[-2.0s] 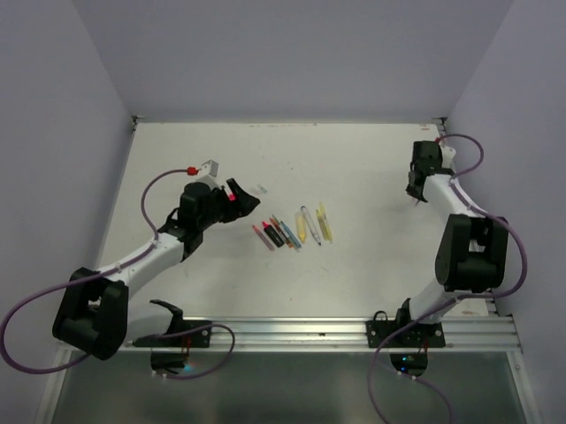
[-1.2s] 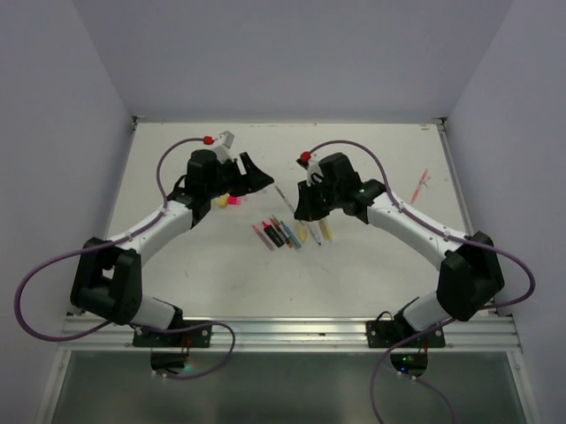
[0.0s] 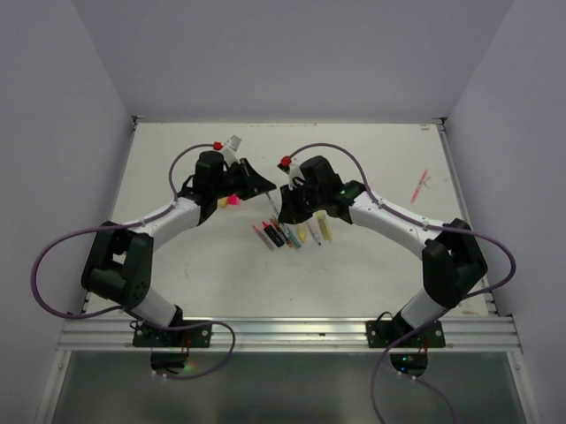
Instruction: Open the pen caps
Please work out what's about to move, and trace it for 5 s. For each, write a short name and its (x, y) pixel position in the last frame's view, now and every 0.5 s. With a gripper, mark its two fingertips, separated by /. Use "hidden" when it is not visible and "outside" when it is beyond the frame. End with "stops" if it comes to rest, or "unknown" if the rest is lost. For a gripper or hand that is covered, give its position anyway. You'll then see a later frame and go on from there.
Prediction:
grey and purple pen: (276, 210) (274, 208) (273, 208) (271, 208) (268, 205) (269, 207) (281, 219) (334, 213) (341, 217) (340, 221) (341, 225)
small clear pen cap: (267, 193) (266, 192) (266, 192) hidden hidden (254, 185) hidden hidden (210, 212) stops
robot's left gripper: (274, 186)/(274, 186) (273, 187)/(273, 187) (273, 188)/(274, 188) (271, 189)/(272, 189) (263, 184)/(263, 183) (256, 170)/(256, 170) (230, 156)/(230, 156) (206, 197)/(206, 197) (204, 214)/(205, 214) (201, 211)/(210, 204) (201, 211)/(212, 203)
robot's right gripper: (280, 219)/(282, 218) (271, 213)/(275, 211) (269, 210)/(270, 210) (273, 207)/(274, 207) (264, 204)/(265, 204) (260, 208)/(261, 208) (279, 222)/(280, 222) (334, 211)/(335, 211) (341, 215)/(342, 215) (338, 220)/(340, 220) (336, 220)/(341, 219)

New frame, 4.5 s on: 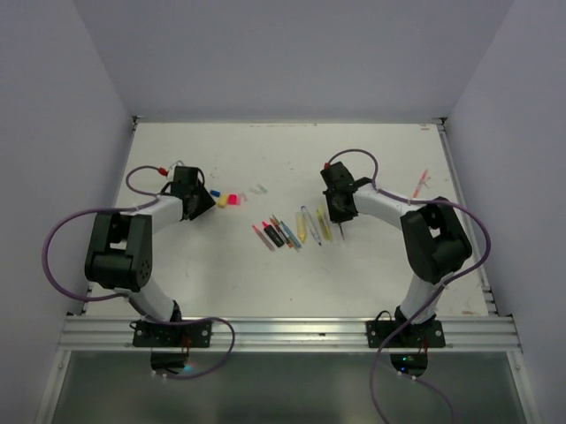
thin orange-pink pen: (419, 186) (419, 186) (419, 186) (419, 186) (419, 186) (421, 186) (400, 185) (340, 184) (301, 196) (286, 203) (283, 204)
robot's left gripper: (201, 211)/(211, 204) (201, 210)/(213, 201) (218, 193)/(233, 184) (253, 193)/(267, 189) (259, 197)/(272, 195) (263, 203)/(276, 200) (264, 203)/(277, 200) (261, 191)/(274, 188) (254, 188)/(267, 183) (263, 188)/(274, 182) (256, 189)/(267, 182)
robot's right gripper: (338, 220)/(340, 220) (335, 220)/(341, 219) (341, 202)/(353, 201) (406, 179)/(423, 186) (410, 189)/(424, 196) (414, 192)/(423, 197) (417, 196)/(417, 197) (349, 180)/(349, 181) (305, 211)/(305, 211) (288, 217)/(289, 217) (292, 217)/(292, 217)

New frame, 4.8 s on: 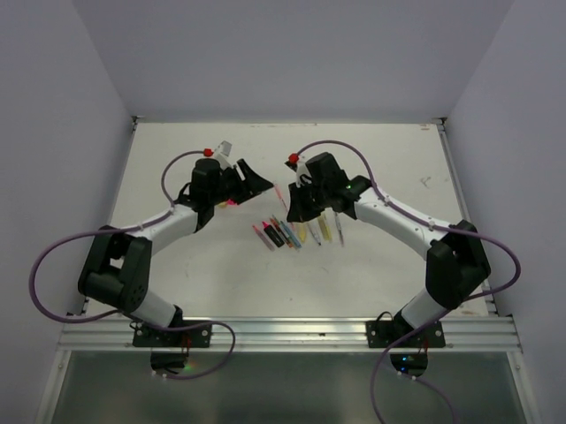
thin orange-pink pen: (284, 204) (283, 204) (279, 207) (274, 210) (279, 212) (294, 217) (317, 217) (343, 214) (346, 223) stops
robot's left gripper: (261, 190)/(272, 184) (256, 186)/(266, 180) (260, 186)/(271, 180) (272, 185)/(272, 185) (273, 186)/(273, 186) (265, 175)/(265, 175) (226, 177)/(227, 177) (212, 210)/(212, 210) (202, 212)/(202, 211) (200, 211)/(207, 206) (194, 210)/(209, 200)
robot's right gripper: (290, 218)/(290, 218) (291, 218)/(291, 218) (283, 221)/(283, 221) (277, 221)/(279, 221) (269, 217)/(274, 215) (278, 216)/(279, 216) (324, 202)/(325, 201) (343, 216)/(345, 215) (343, 221)/(346, 221) stops

